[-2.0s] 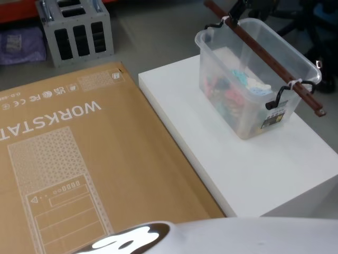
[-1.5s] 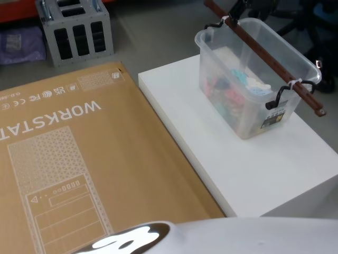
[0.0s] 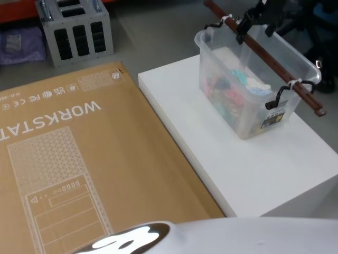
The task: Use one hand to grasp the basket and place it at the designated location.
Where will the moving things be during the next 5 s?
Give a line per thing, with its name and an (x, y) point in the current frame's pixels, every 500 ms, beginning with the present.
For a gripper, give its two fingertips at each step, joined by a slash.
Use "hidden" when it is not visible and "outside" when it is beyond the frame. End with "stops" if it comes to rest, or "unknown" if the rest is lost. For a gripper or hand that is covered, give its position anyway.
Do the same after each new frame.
clear plastic basket with wooden handle: (253, 77) (253, 77) (253, 77) (253, 77) (252, 76) (251, 76) (248, 69) (243, 53) (231, 38) (213, 33) (192, 34)
black robot gripper: (240, 42)/(268, 35) (242, 58)/(270, 50) (241, 62)/(269, 55) (247, 60)/(265, 52) (249, 56)/(258, 51) (248, 56)/(256, 51) (246, 49)/(254, 44) (241, 31)/(250, 26) (230, 14)/(238, 8) (212, 7)/(220, 2) (192, 8)/(199, 2)

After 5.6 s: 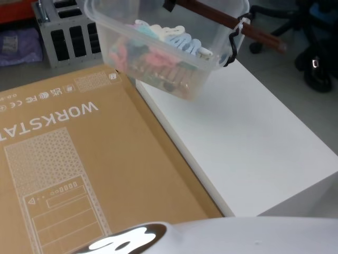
clear plastic basket with wooden handle: (166, 36) (140, 54) (122, 76) (113, 98) (104, 120) (96, 142) (98, 150) (100, 158) (101, 162) (103, 163) (104, 164)
black robot gripper: (168, 9)/(174, 2) (143, 34)/(148, 25) (127, 61)/(130, 51) (118, 86)/(120, 74) (110, 108)/(110, 96) (102, 131)/(100, 119) (104, 141)/(101, 128) (106, 151)/(103, 138) (107, 155)/(104, 142) (108, 156)/(104, 143) (109, 158)/(105, 145)

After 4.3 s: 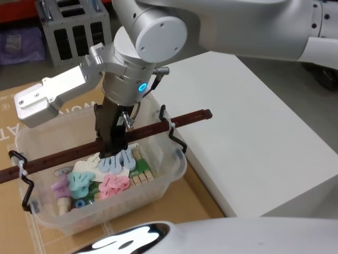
black robot gripper: (108, 156)/(104, 142) (109, 158)/(105, 144) (109, 158)/(105, 145) (109, 159)/(105, 146) (108, 159)/(103, 143) (108, 159)/(96, 130) (107, 146)/(92, 109) (104, 129)/(92, 91) (102, 118)/(91, 80) (103, 135)/(92, 97) (107, 147)/(94, 111)

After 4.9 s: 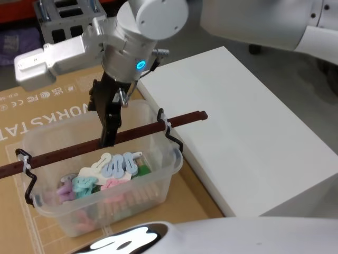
clear plastic basket with wooden handle: (102, 167) (103, 167) (104, 167) (105, 167) (104, 164) (103, 162) (102, 160) (102, 155) (102, 140) (105, 123) (107, 105)
black robot gripper: (107, 146)/(93, 110) (107, 152)/(95, 117) (108, 158)/(97, 124) (108, 164)/(99, 131) (107, 156)/(101, 132) (105, 149)/(102, 132) (104, 142)/(102, 131) (103, 137)/(102, 126) (103, 126)/(103, 115) (105, 109)/(106, 98) (107, 91)/(109, 81)

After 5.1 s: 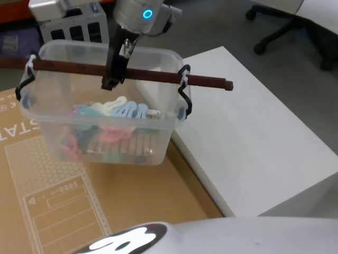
clear plastic basket with wooden handle: (107, 102) (118, 79) (145, 57) (175, 45) (196, 39) (214, 36) (221, 45) (225, 57) (228, 69) (229, 76) (229, 76)
black robot gripper: (107, 88)/(110, 78) (119, 65)/(124, 56) (145, 38)/(151, 30) (173, 21)/(180, 14) (194, 16)/(201, 10) (212, 14)/(220, 9) (219, 25)/(228, 20) (224, 39)/(233, 34) (227, 54)/(235, 48) (227, 64)/(236, 58) (225, 62)/(237, 55)

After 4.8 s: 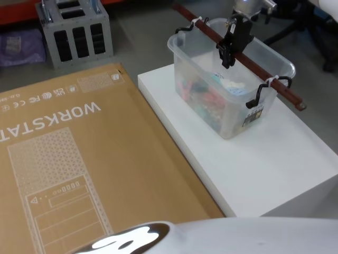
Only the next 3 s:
black robot gripper: (227, 67)/(236, 60) (222, 54)/(239, 47) (218, 42)/(242, 33) (217, 39)/(242, 30) stops

